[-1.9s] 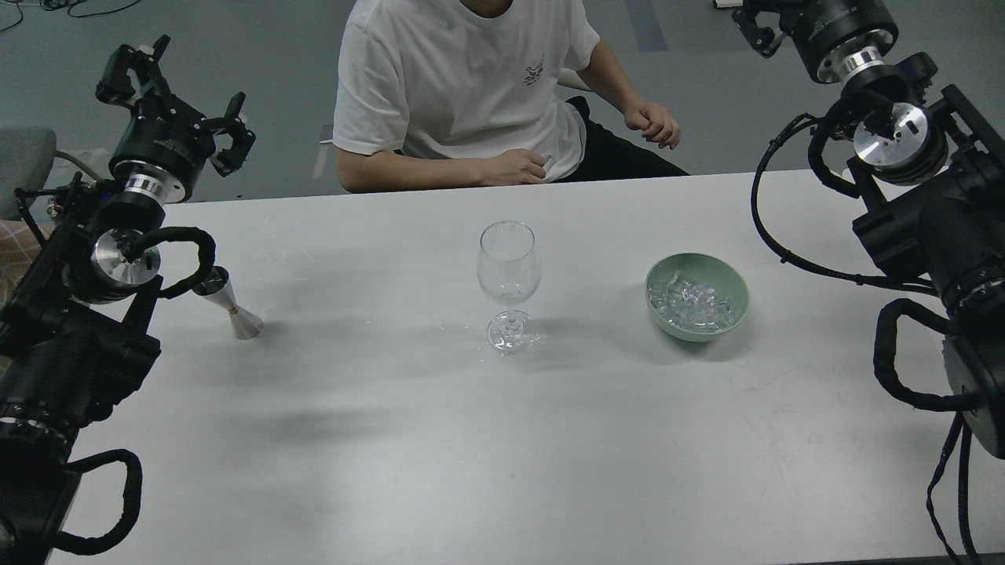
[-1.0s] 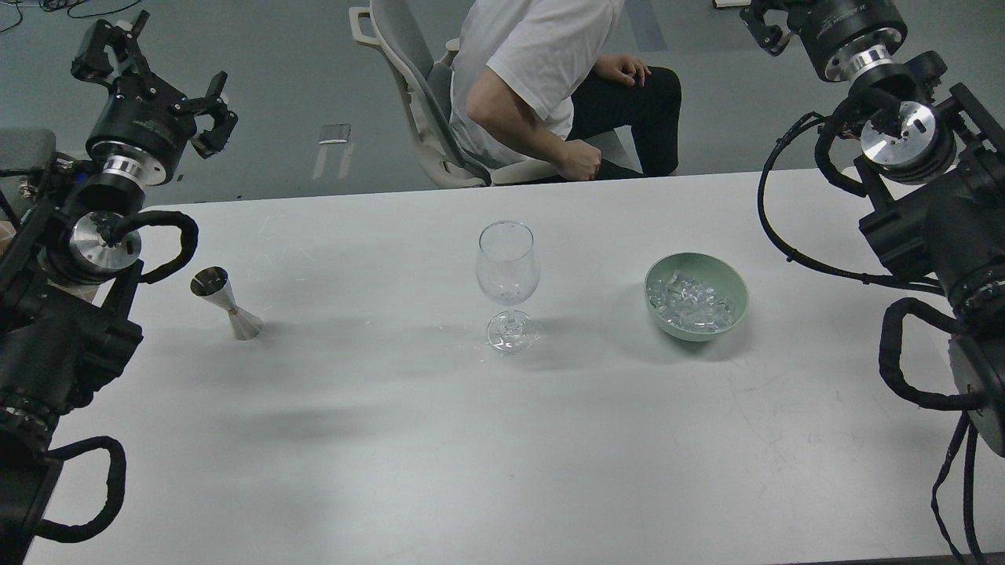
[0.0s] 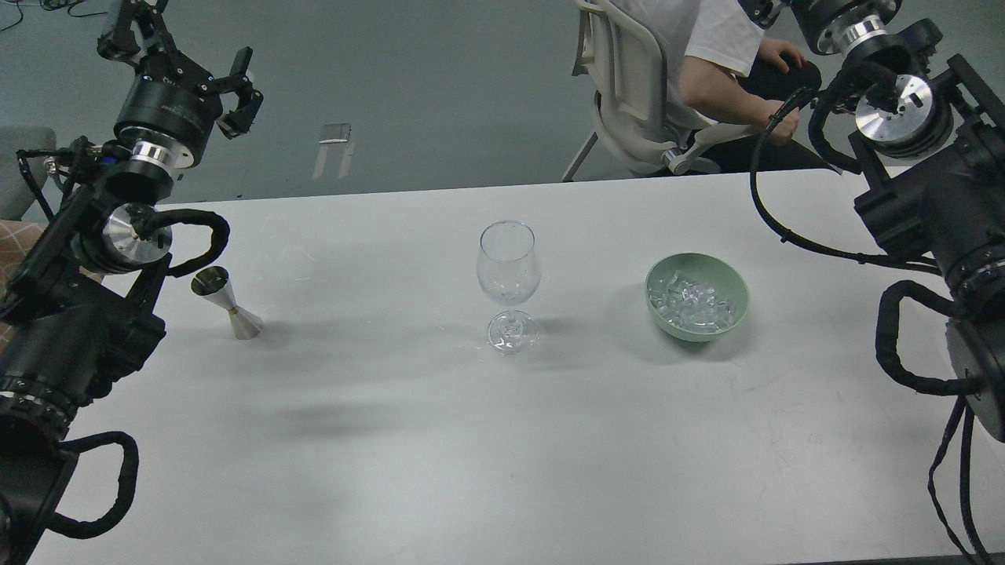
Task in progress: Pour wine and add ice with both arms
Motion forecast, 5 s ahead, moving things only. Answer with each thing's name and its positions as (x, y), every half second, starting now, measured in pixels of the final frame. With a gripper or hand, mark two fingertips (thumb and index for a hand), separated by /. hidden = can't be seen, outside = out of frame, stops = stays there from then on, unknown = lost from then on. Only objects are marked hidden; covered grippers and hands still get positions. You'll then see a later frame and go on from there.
robot's left gripper: outside/(242, 48) outside/(271, 16) outside/(172, 49) (33, 195)/(135, 240) (126, 328)/(210, 355) (242, 333)/(310, 358) (211, 329)/(273, 347) (195, 339)/(241, 349) (205, 330)/(236, 337) (207, 313)/(236, 318) (211, 309)/(240, 315)
robot's right gripper: outside outside outside outside outside outside outside outside outside outside/(785, 1) outside/(787, 1)

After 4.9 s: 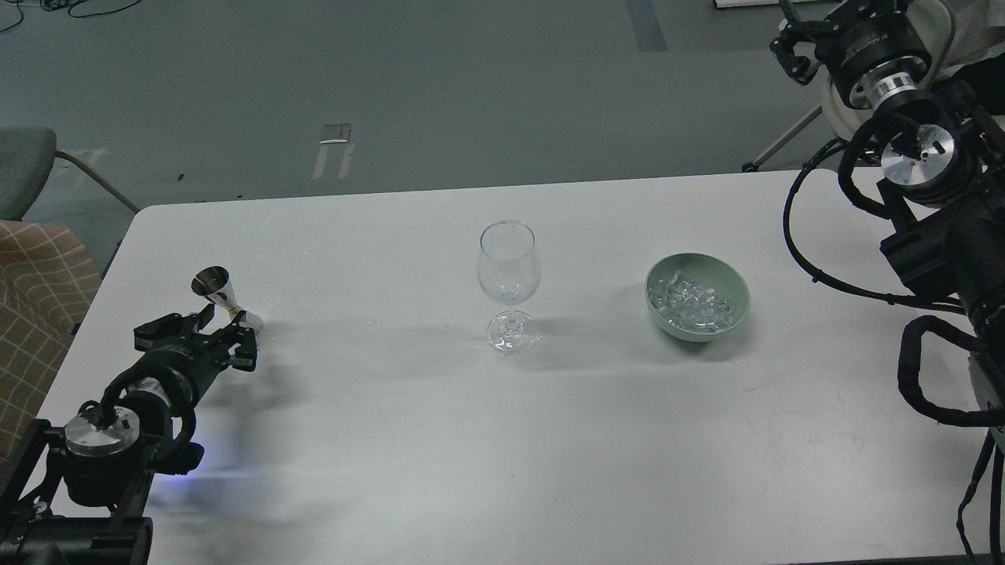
steel jigger: (228, 303) (230, 302) (230, 300) (231, 299) (233, 293) (234, 284) (232, 242) (241, 207) (314, 180) (389, 164) (442, 167)
robot's left gripper: (210, 310)/(240, 315) (213, 306)/(242, 312) (219, 296)/(248, 301) (224, 293)/(249, 297) (228, 290)/(248, 293) (229, 282)/(245, 284) (232, 254)/(244, 255) (240, 207)/(253, 210) (307, 182)/(320, 186) (398, 156)/(410, 161) (453, 165)/(464, 172)
robot's right gripper: outside/(787, 0) outside outside outside outside outside outside outside outside/(828, 7) outside/(829, 14) outside/(827, 16)

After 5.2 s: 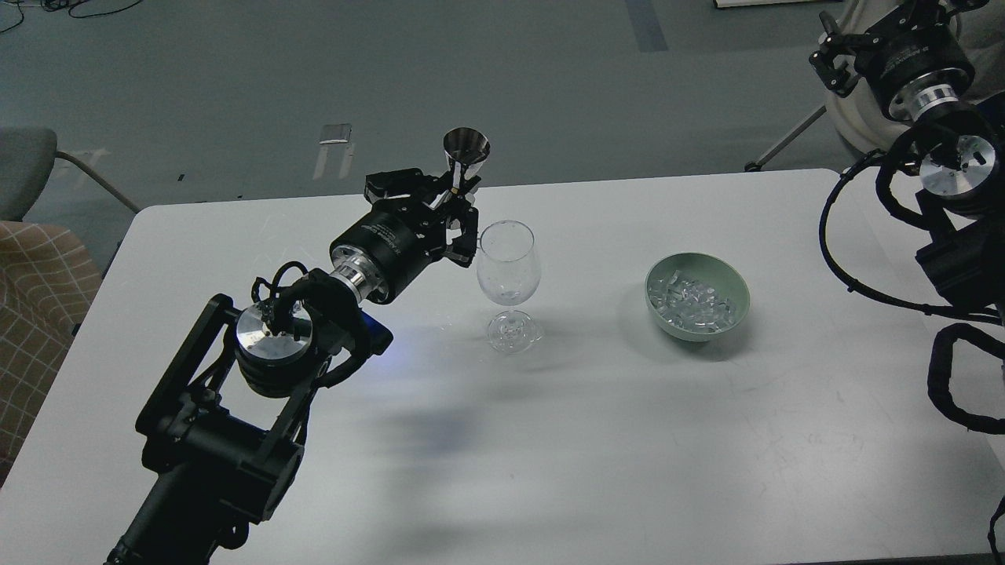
steel jigger: (457, 174) (458, 184) (460, 188) stops

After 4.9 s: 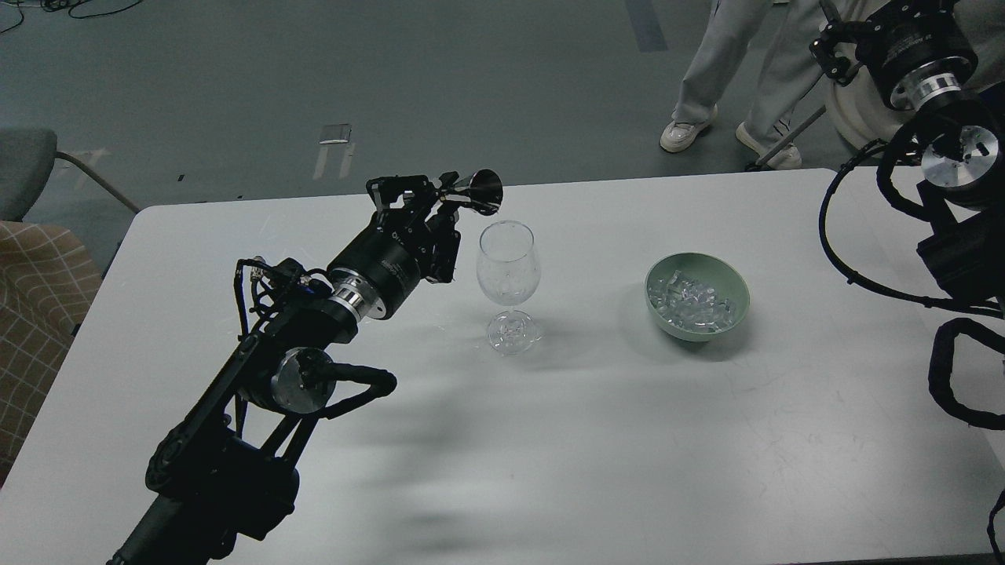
steel jigger: (452, 191) (462, 195) (462, 199) (462, 198) (467, 194) (471, 185) (467, 171) (471, 177) (457, 174) (464, 169) (406, 171)
robot's left gripper: (454, 178)/(460, 188) (466, 183)/(471, 193) (460, 183)/(464, 193) (459, 181)/(462, 191) (466, 179)/(468, 189) (471, 164)/(473, 174) (468, 151)/(469, 161) (474, 157)/(474, 167) (460, 154)/(460, 163) (467, 148)/(467, 158) (361, 104)/(370, 114)

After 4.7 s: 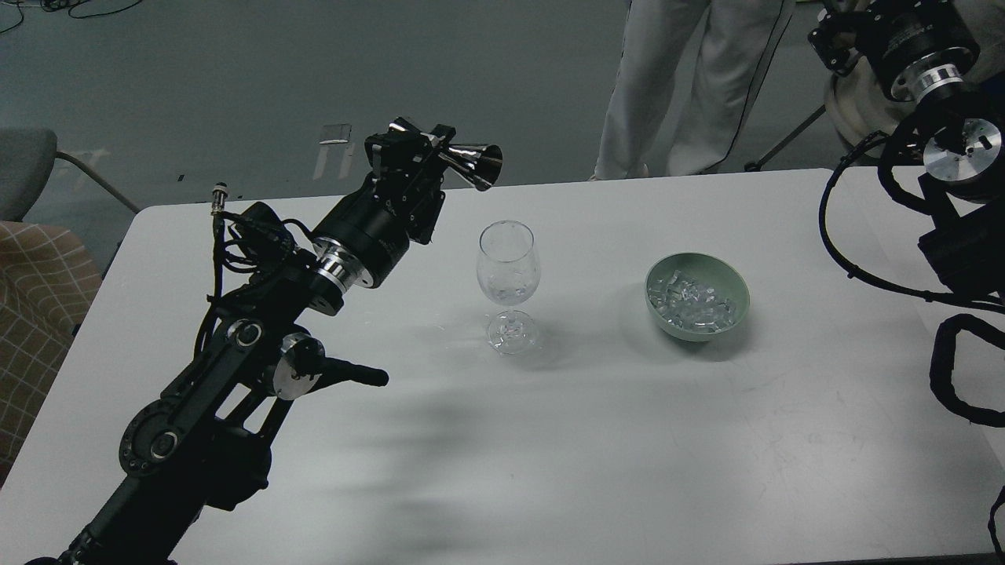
steel jigger: (448, 154) (376, 184) (304, 215) (257, 242) (261, 249) stops
walking person's hand: outside outside outside outside outside outside outside outside (888, 153)/(912, 180) (816, 99)/(832, 126) (709, 35)/(716, 49)
robot's left gripper: (451, 134)/(454, 144) (276, 129)/(289, 136) (237, 216)/(249, 219) (250, 242)/(265, 245) (250, 248)/(275, 253) (241, 247)/(281, 255) (235, 234)/(290, 248) (197, 195)/(264, 215) (121, 112)/(201, 143) outside/(138, 26) outside/(105, 26)
robot's right gripper: outside outside outside/(804, 8) outside/(805, 11) outside/(803, 19) outside/(803, 10) outside/(804, 10) outside/(809, 8) outside outside (709, 3)/(759, 31)

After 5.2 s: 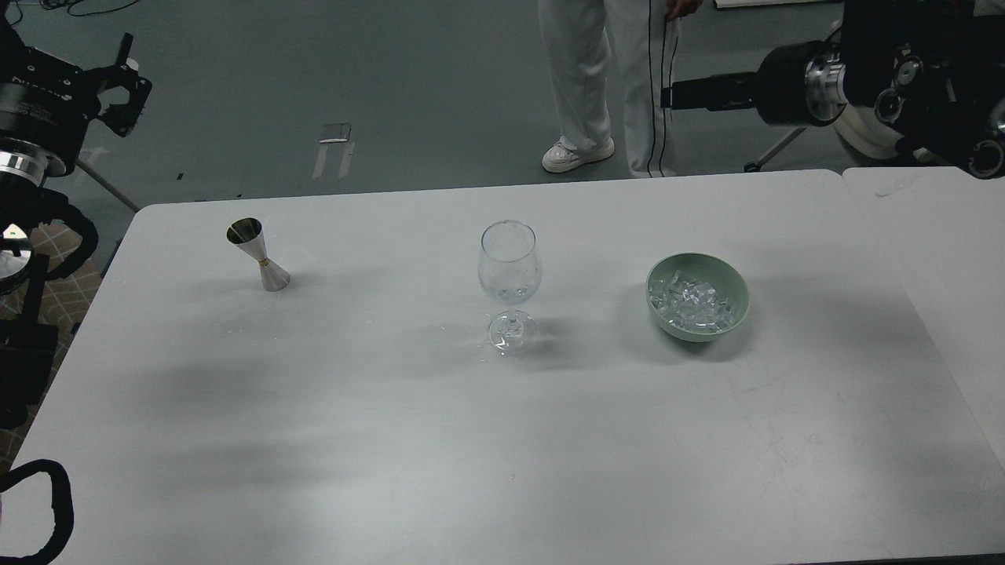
walking person's hand: (666, 16)/(674, 20) (477, 29)/(469, 34) (301, 13)/(287, 16) outside outside outside outside outside (60, 202)/(46, 215) outside outside
robot's left gripper: outside/(124, 36) (56, 27)/(149, 74) (68, 31)/(159, 77) (86, 51)/(173, 95) (87, 55)/(173, 98) (94, 56)/(180, 99) (93, 56)/(180, 98) (106, 55)/(191, 99) (127, 61)/(210, 103) stops
robot's right gripper: (666, 111)/(721, 107) (672, 206)/(723, 189) (681, 261)/(722, 246) (690, 290)/(732, 276) (683, 296)/(725, 282) (679, 298)/(719, 284) (668, 300)/(706, 286) (674, 297)/(713, 284) (682, 309)/(716, 298) (682, 305)/(708, 296) (690, 305)/(699, 302)

